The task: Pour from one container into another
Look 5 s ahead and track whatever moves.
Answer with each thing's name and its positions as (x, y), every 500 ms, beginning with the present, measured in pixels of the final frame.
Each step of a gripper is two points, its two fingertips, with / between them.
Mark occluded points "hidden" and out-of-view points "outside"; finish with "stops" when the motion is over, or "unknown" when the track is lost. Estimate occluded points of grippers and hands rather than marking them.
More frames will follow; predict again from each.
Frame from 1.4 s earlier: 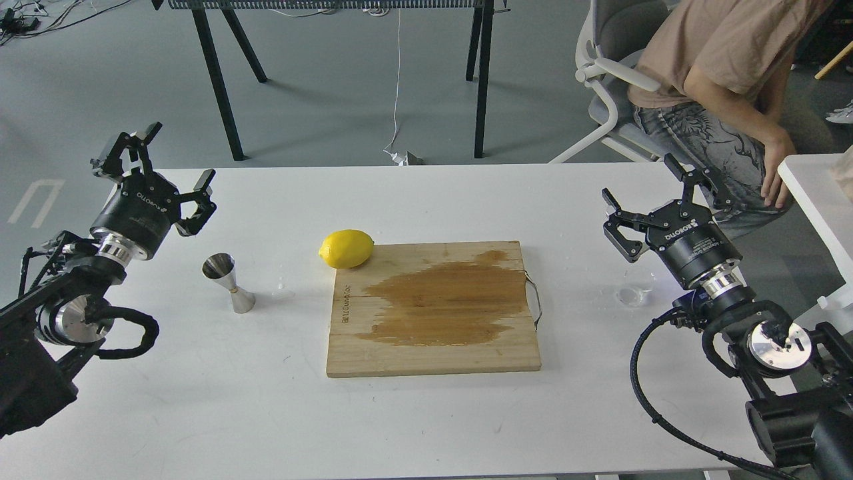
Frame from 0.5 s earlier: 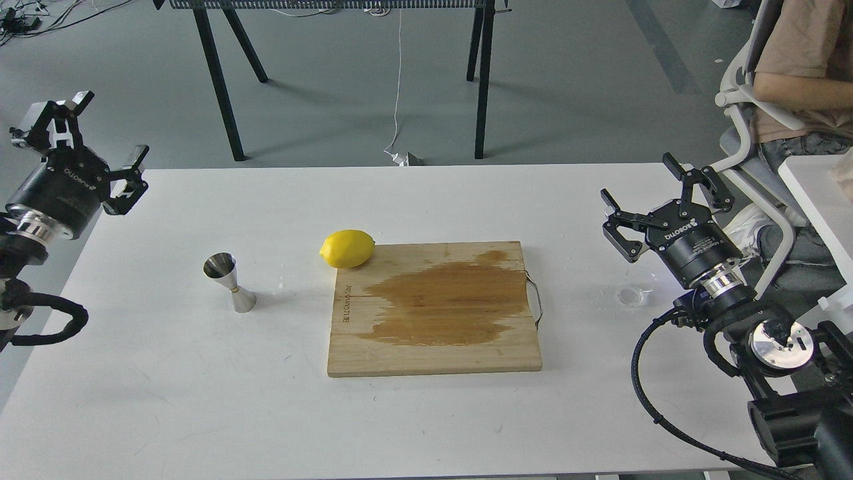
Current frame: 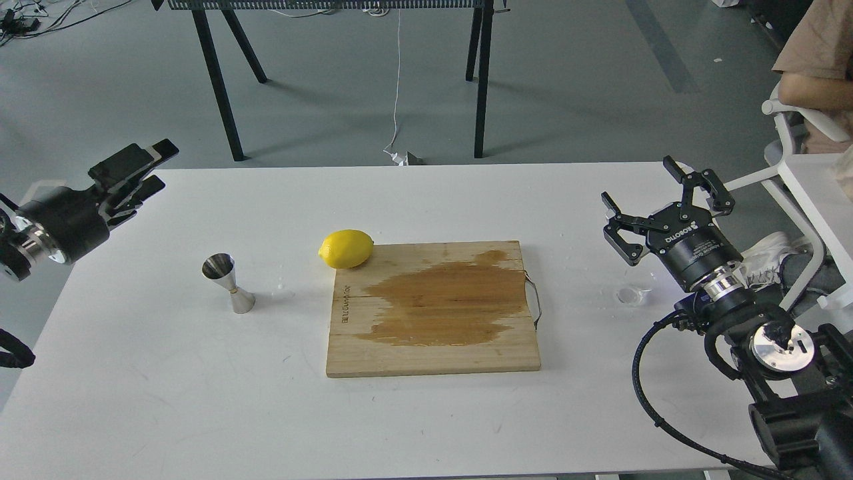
steel jigger: (229, 283) (229, 283) (229, 283) (229, 283) (229, 283) (229, 283) (229, 283) (229, 283) (229, 283) (231, 283) (218, 216)
robot's left gripper: (177, 151)/(166, 184) (179, 189)/(150, 204) (214, 281)/(174, 278) (239, 324)/(198, 319) (234, 300)/(191, 295) (251, 294)/(210, 290) (262, 280)/(221, 275) (269, 275)/(230, 271) (267, 274)/(245, 272) (256, 277)/(250, 276) (244, 213)/(238, 212)

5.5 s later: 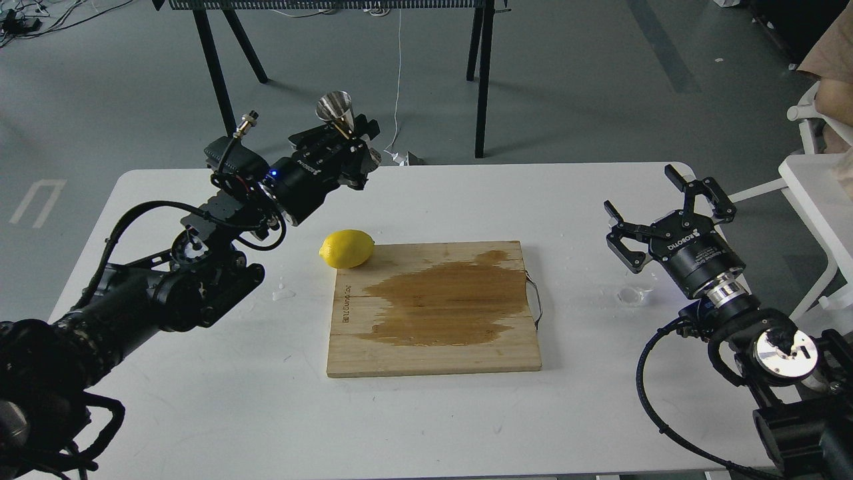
steel jigger: (348, 129) (393, 204) (420, 248) (421, 264) (421, 277) (424, 284) stops
robot's left gripper: (394, 134)/(387, 131) (453, 217)/(447, 213) (444, 248)/(439, 244) (448, 266)/(439, 260) (449, 274)/(433, 263) (453, 281)/(423, 260) (452, 293)/(420, 271) (451, 301)/(418, 279) (452, 306)/(419, 284) (454, 305)/(422, 283) (438, 304)/(406, 283)

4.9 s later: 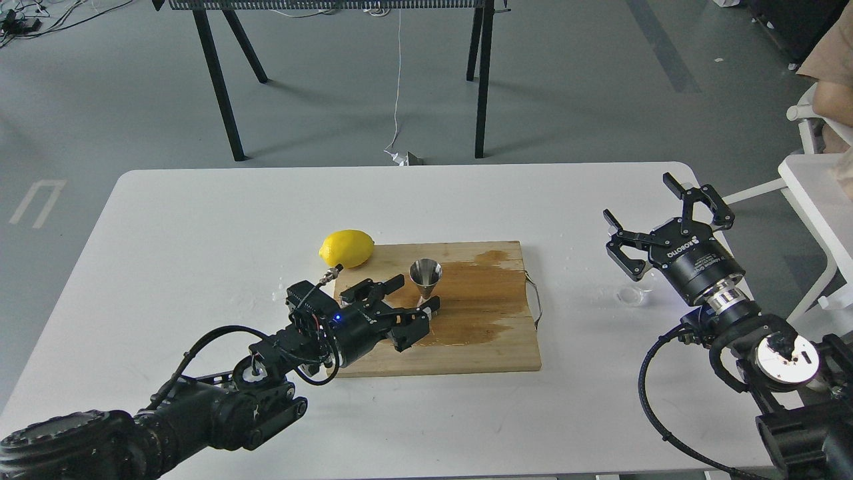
robot's left gripper: (438, 304)/(406, 282) (420, 307)/(388, 286) (400, 303)/(368, 285) (341, 240)/(324, 260) (152, 121)/(199, 161) (161, 156)/(209, 193) (167, 161)/(214, 197) (167, 166)/(214, 202) (167, 171)/(213, 207) (164, 174)/(210, 209) (160, 178)/(205, 213)
robot's right gripper: (666, 176)/(611, 209) (667, 177)/(612, 209) (671, 176)/(615, 208) (690, 168)/(631, 196) (733, 192)/(671, 210) (733, 271)/(682, 271) (715, 242)/(664, 245) (693, 244)/(643, 254) (692, 272)/(644, 282) (674, 288)/(627, 299) (667, 288)/(621, 299)

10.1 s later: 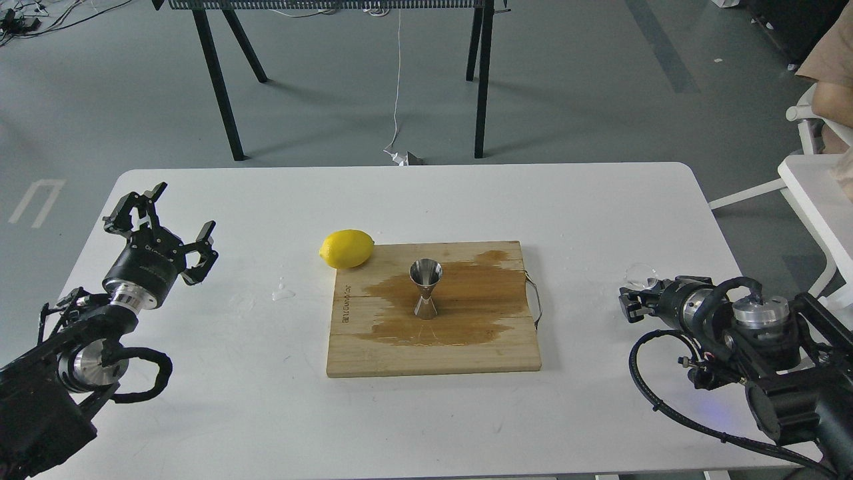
small clear glass cup: (637, 284) (634, 284) (624, 270) (589, 247) (540, 237) (501, 228) (472, 226) (452, 233) (439, 238) (432, 241) (424, 245)
robot's right gripper: (651, 285)/(628, 292) (646, 285)/(625, 292) (636, 270)/(615, 279) (599, 239)/(580, 253) (547, 223)/(531, 243) (516, 209)/(502, 231) (475, 207)/(466, 231) (457, 207)/(452, 232) (449, 213)/(446, 237) (435, 217)/(436, 240) (428, 222)/(431, 244)

